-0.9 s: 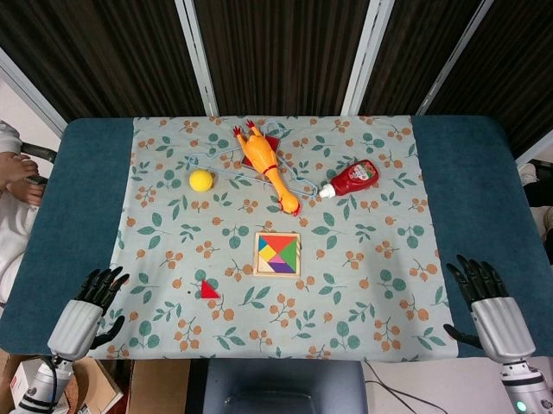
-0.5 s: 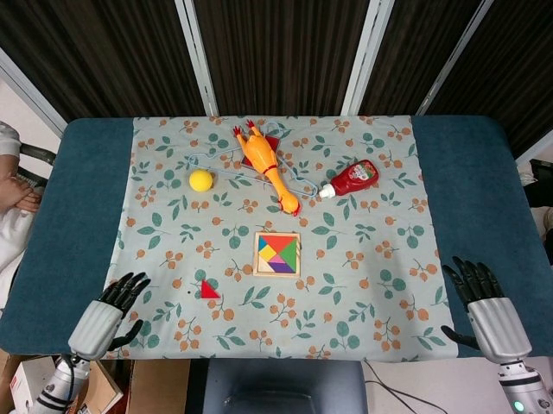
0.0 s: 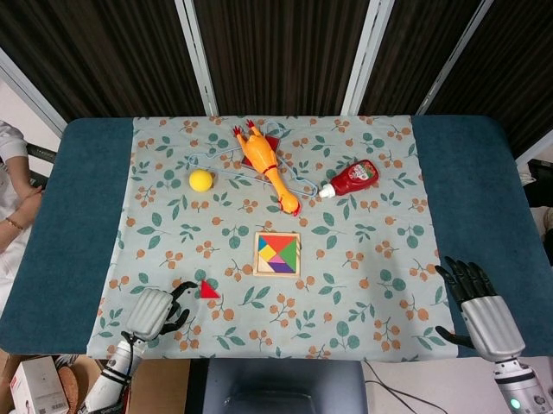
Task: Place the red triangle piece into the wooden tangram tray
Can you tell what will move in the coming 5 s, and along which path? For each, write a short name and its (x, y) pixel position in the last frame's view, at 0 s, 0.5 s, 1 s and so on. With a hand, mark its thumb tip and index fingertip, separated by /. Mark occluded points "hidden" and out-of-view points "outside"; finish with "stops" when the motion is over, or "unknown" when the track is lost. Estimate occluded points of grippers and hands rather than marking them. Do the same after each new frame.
red triangle piece: (208, 292) (208, 292) (209, 291) (207, 289) (224, 281) (257, 272) (272, 265) (272, 265) (269, 264) stops
left robot hand: (188, 310)/(197, 285) (208, 302)/(216, 279) (213, 301)/(219, 282) (210, 297)/(214, 284) (228, 288)/(232, 276) (261, 279)/(264, 267) (275, 273)/(279, 261) (275, 272)/(278, 260) (271, 272)/(275, 259) stops
right robot hand: (436, 328)/(435, 267) (435, 328)/(434, 267) (437, 327)/(437, 266) (438, 327)/(439, 266) (437, 328)/(438, 266) (437, 330)/(437, 267) (447, 330)/(449, 267) (451, 331)/(455, 267) stops

